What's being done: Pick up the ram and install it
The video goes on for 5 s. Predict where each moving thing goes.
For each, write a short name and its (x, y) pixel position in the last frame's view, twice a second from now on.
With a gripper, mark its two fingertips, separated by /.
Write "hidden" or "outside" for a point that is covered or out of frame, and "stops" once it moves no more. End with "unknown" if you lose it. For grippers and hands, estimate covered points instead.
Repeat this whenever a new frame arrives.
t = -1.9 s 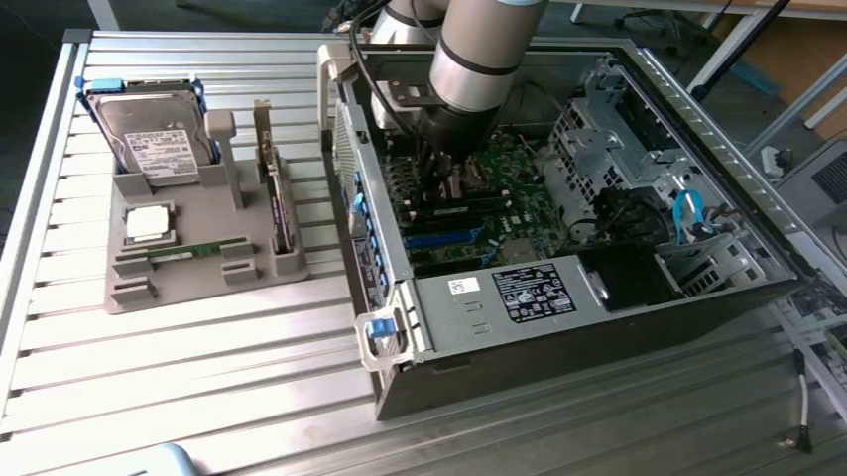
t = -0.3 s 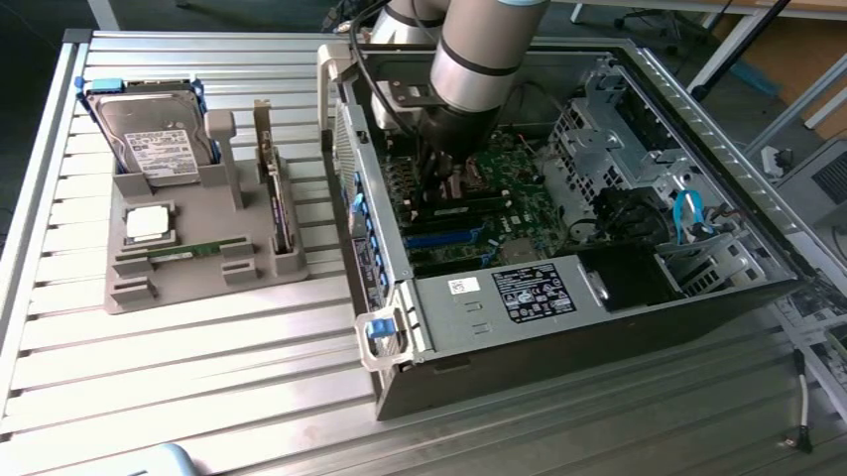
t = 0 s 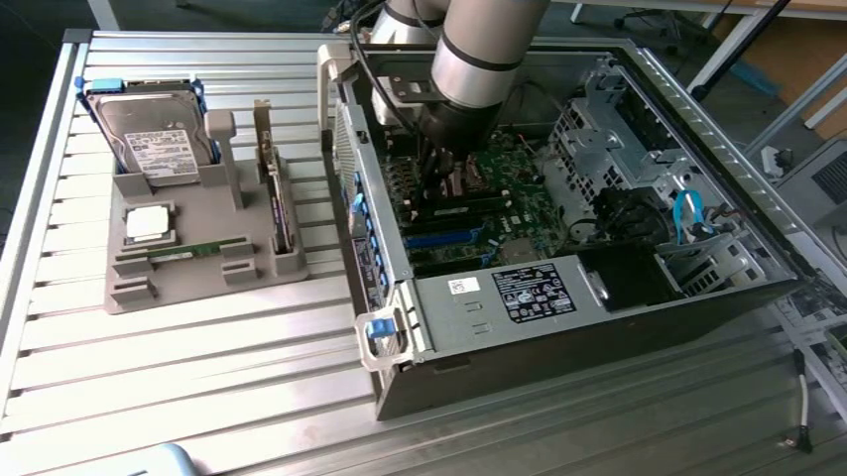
gripper: (424, 202)/(424, 203) (424, 199)/(424, 199) (425, 196)/(425, 197) (425, 193)/(425, 194) (425, 191)/(425, 191) (425, 191)/(425, 191) (426, 190)/(426, 191) (435, 190)/(435, 190) (446, 189)/(446, 189) (456, 188)/(456, 188) (464, 187)/(464, 187)

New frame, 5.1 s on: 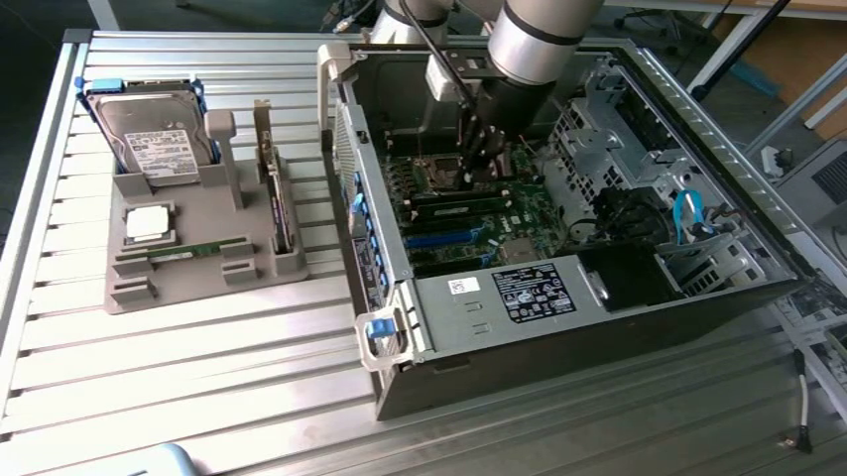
gripper: (465, 187)/(465, 187) (471, 186)/(471, 186) (479, 186)/(479, 186) (479, 186)/(479, 186) (480, 184)/(480, 184) (481, 181)/(481, 181) (483, 177)/(483, 177) (484, 172)/(484, 172) stops

